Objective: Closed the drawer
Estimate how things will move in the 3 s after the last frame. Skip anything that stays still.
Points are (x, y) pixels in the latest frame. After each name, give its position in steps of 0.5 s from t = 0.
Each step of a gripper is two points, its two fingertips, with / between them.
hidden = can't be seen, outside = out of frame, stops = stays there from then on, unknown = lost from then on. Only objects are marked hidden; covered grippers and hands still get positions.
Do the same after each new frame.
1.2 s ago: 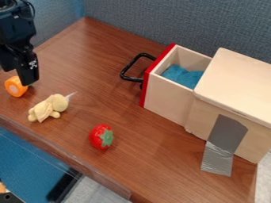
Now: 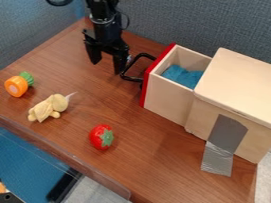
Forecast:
wooden drawer with red front: (176, 85) (176, 85) (176, 85) (187, 90) (205, 98) (216, 103) (220, 105)
black robot gripper: (96, 63)/(118, 73) (108, 68)/(124, 75) (119, 72)/(129, 76) (133, 79)/(140, 82) (149, 87)/(155, 90) (158, 92)/(163, 94) (160, 83)/(170, 87)

